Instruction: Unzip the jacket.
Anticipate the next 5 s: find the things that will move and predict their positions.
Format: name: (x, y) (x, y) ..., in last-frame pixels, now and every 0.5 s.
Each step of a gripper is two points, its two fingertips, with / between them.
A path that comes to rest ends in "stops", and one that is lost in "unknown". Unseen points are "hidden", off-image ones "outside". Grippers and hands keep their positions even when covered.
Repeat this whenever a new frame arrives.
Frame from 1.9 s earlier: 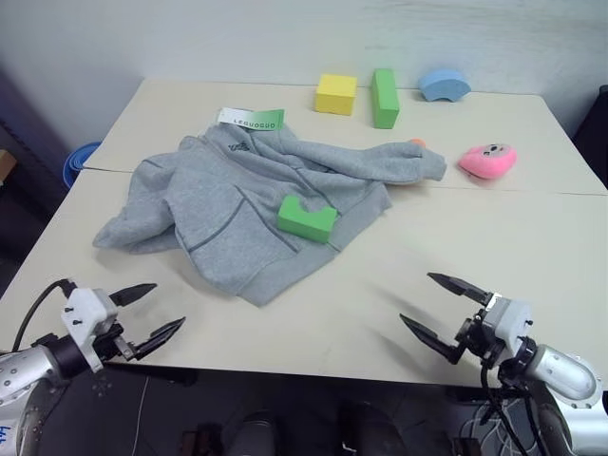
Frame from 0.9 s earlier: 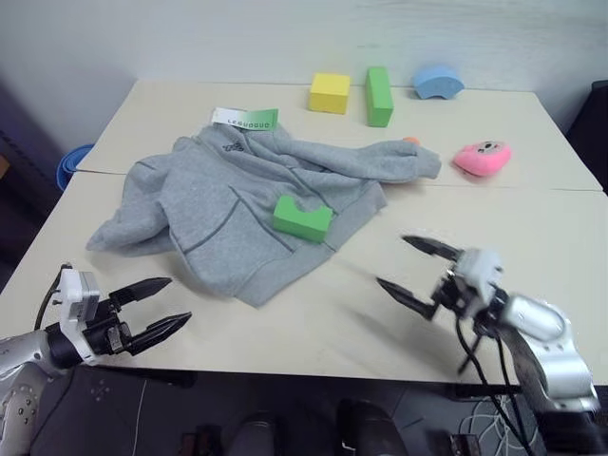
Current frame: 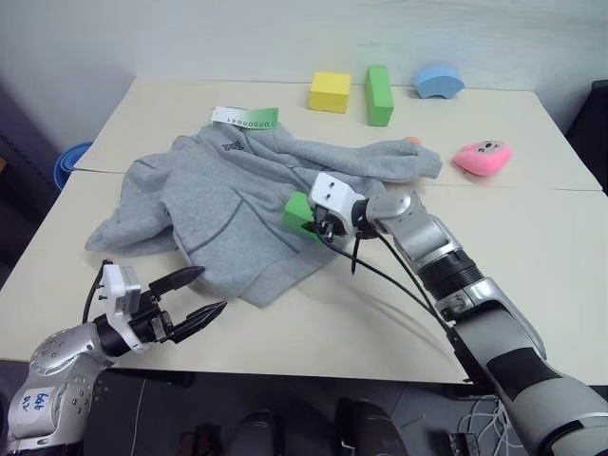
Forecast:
green arch block: (310, 218) (523, 232) (570, 268) (580, 276) (574, 272) (568, 269) (566, 268) (566, 268) (567, 268) (573, 271) (576, 273)
grey zip jacket: (257, 201) (268, 200) (254, 201) (263, 200) (260, 200) (257, 199) (261, 210) (259, 214) (269, 224) (319, 273) (344, 293)
green and white zipper tag: (249, 119) (261, 116) (243, 119) (253, 115) (247, 116) (241, 117) (232, 122) (230, 123) (236, 130) (269, 163) (286, 181)
left gripper: (205, 268)/(227, 302) (253, 253)/(269, 295) (253, 245)/(267, 288) (138, 234)/(164, 268) (153, 241)/(169, 262) (168, 249)/(174, 257) (201, 283)/(204, 290) (202, 287)/(205, 293) (206, 307)/(210, 312) (239, 405)/(242, 413) (241, 426)/(244, 450)
right gripper: (314, 209)/(301, 226) (532, 221)/(514, 237) (586, 235)/(542, 260) (325, 258)/(316, 307) (320, 261)/(315, 289) (315, 264)/(314, 271) (336, 278)/(331, 297) (292, 274)/(284, 310) (325, 282)/(321, 297) (435, 317)/(433, 333) (473, 326)/(478, 349)

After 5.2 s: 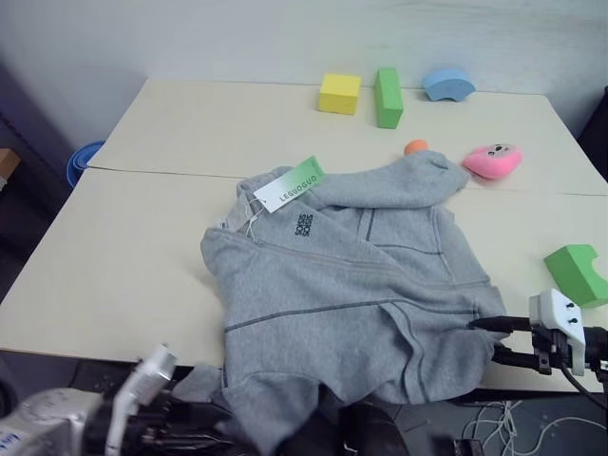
green and white zipper tag: (289, 184) (284, 184) (284, 185) (287, 185) (291, 189) (297, 208) (313, 233) (330, 257) (339, 261) (347, 247) (359, 226)
left gripper: (234, 414)/(237, 447) (214, 236)/(223, 275) (231, 226)/(244, 254) (249, 223)/(262, 239) (268, 222)/(279, 230) (284, 230)/(288, 240) (277, 232)/(280, 257) (271, 233)/(271, 274) (276, 227)/(277, 271) (274, 236)/(275, 275) (274, 237)/(276, 276)
right gripper: (468, 323)/(478, 351) (395, 237)/(385, 294) (376, 233)/(362, 285) (377, 241)/(360, 288) (380, 248)/(360, 291) (381, 256)/(362, 299) (355, 261)/(341, 306) (330, 266)/(321, 313) (316, 257)/(308, 298) (316, 250)/(310, 277) (337, 245)/(334, 257)

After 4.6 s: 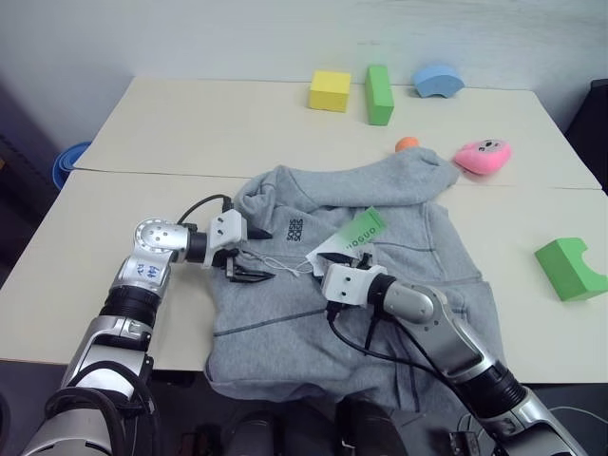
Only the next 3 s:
green and white zipper tag: (347, 241) (362, 222) (432, 209) (586, 204) (553, 207) (513, 220) (483, 232)
left gripper: (274, 236)/(275, 275) (274, 237)/(277, 276) (274, 239)/(277, 278) (272, 241)/(277, 279) (249, 246)/(256, 285) (222, 251)/(229, 292) (188, 274)/(196, 316)
right gripper: (316, 254)/(312, 275) (342, 242)/(339, 253) (425, 233)/(424, 238) (596, 228)/(593, 233) (572, 229)/(561, 247) (532, 240)/(510, 274) (475, 264)/(447, 312)

